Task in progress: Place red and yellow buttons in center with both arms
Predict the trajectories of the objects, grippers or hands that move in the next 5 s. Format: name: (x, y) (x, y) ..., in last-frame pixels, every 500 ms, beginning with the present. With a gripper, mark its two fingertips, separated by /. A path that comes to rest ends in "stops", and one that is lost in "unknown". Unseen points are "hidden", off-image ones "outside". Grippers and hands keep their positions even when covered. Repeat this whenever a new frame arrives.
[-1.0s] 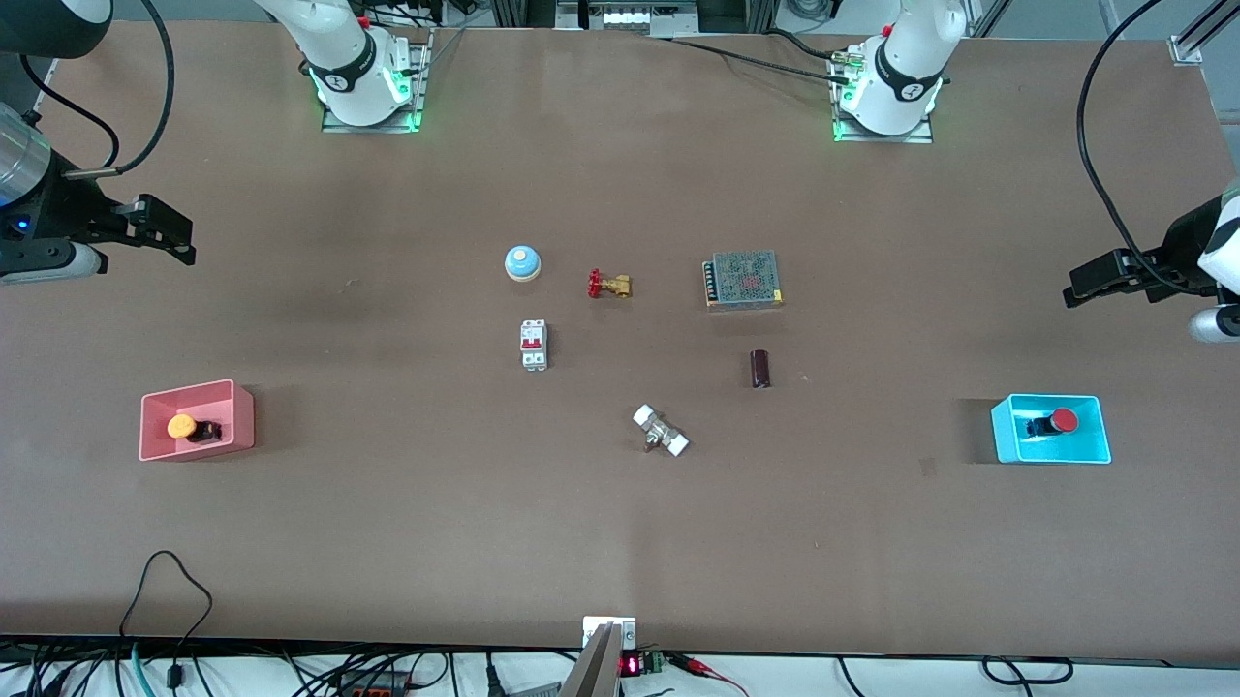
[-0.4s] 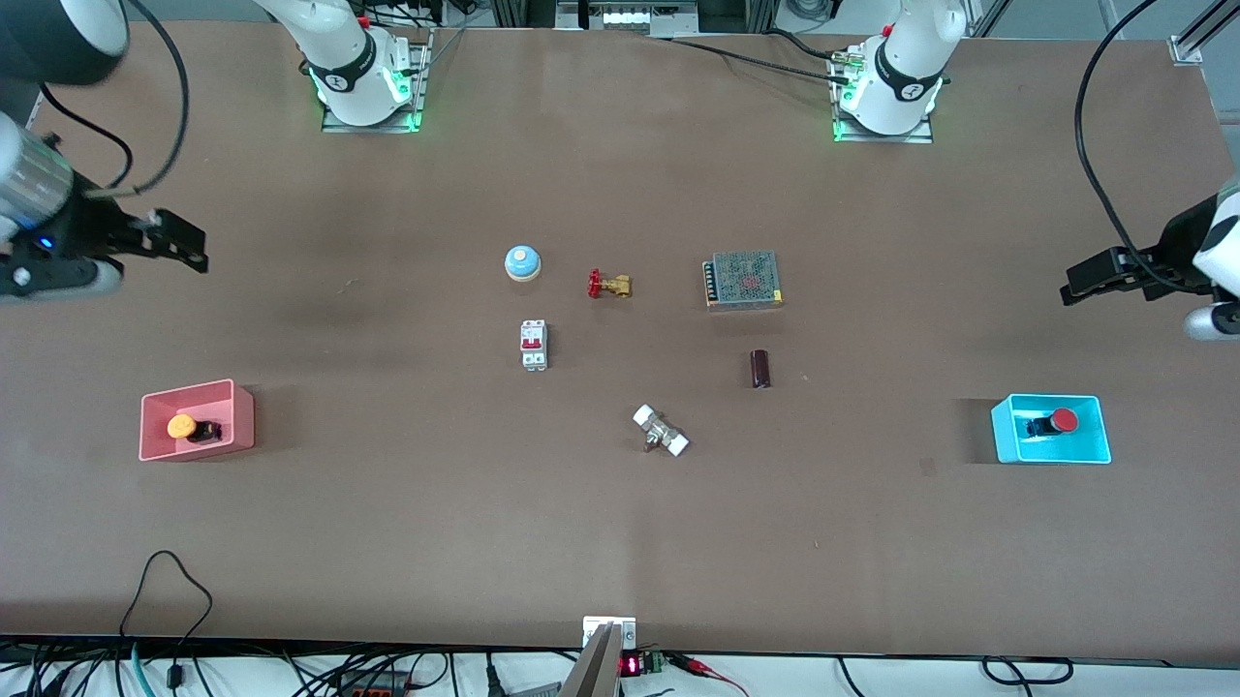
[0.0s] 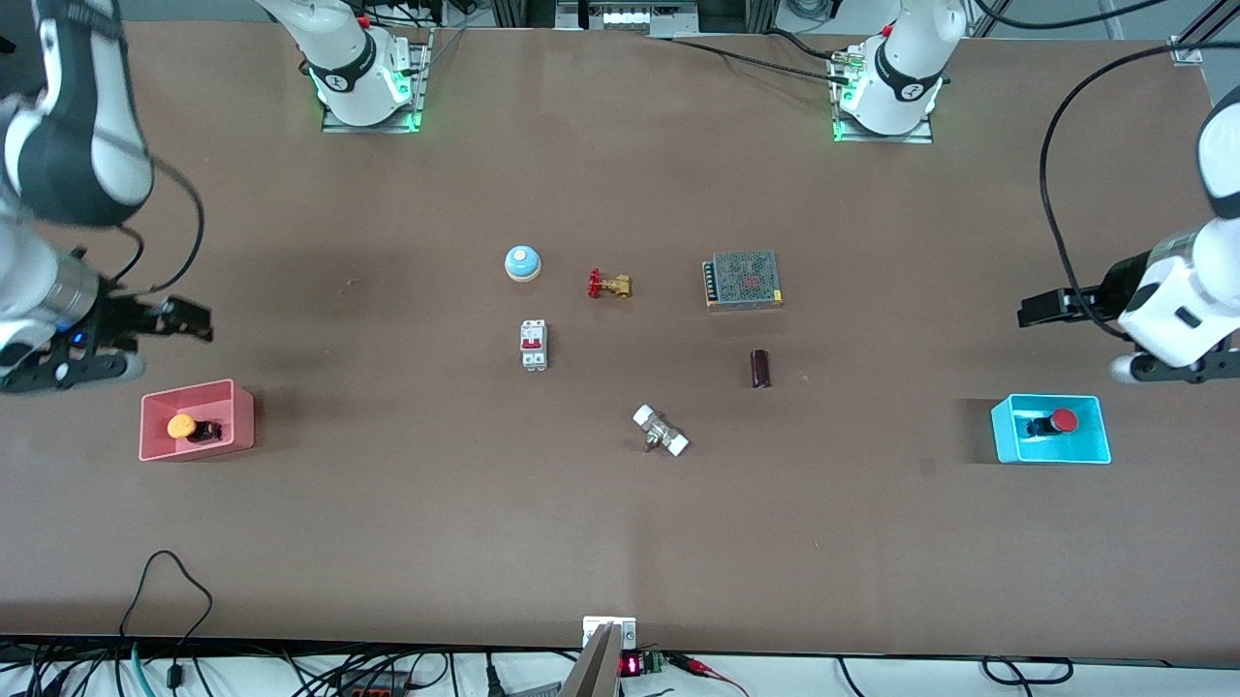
yellow push button: (194, 428) (194, 428) (194, 428) (194, 428) (194, 428) (194, 428) (194, 428) (173, 405) (289, 388) (411, 374) (432, 384)
red push button: (1052, 422) (1052, 422) (1052, 422) (1052, 422) (1052, 422) (1052, 422) (1052, 422) (1052, 422) (1056, 423) (1061, 421) (1045, 380)
robot's left gripper: (1021, 320)/(1089, 316) (1025, 379)/(1083, 370) (1042, 408)/(1088, 400) (1024, 427)/(1071, 422) (1023, 426)/(1071, 425) (1022, 422)/(1071, 422) (1018, 420)/(1063, 420) (1021, 423)/(1060, 424) (1028, 423)/(1049, 425) (1046, 424)/(1069, 427) (1024, 373)/(1047, 376)
robot's right gripper: (137, 347)/(206, 336) (114, 417)/(178, 400) (142, 438)/(202, 420) (152, 439)/(209, 422) (160, 439)/(211, 424) (172, 437)/(207, 427) (181, 436)/(203, 429) (168, 414)/(191, 406) (249, 371)/(273, 366) (403, 377)/(425, 375) (421, 389)/(441, 387)

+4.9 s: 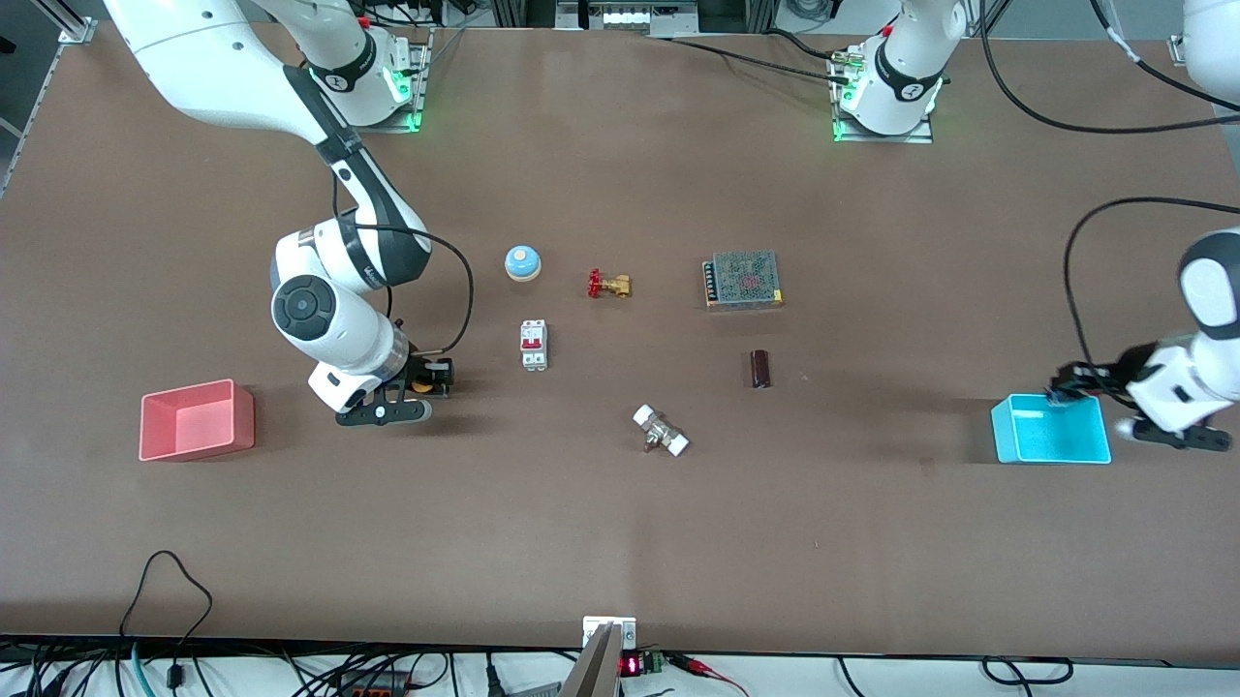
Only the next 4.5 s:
red push button: (1071, 389) (951, 348) (936, 337) (916, 333) (899, 327) stops
robot's left gripper: (1050, 385)/(1074, 389) (936, 344)/(959, 346) (921, 333)/(942, 335) (901, 331)/(922, 333) (884, 327)/(905, 329) (881, 330)/(914, 334) (941, 354)/(1000, 360) (1018, 337)/(1085, 340) (1033, 322)/(1103, 323) (1033, 322)/(1105, 322)
robot's right gripper: (419, 388)/(439, 386) (421, 389)/(444, 387) (415, 393)/(448, 390) (306, 388)/(367, 387) (119, 284)/(191, 296) (79, 249)/(150, 260) (87, 252)/(159, 262) stops

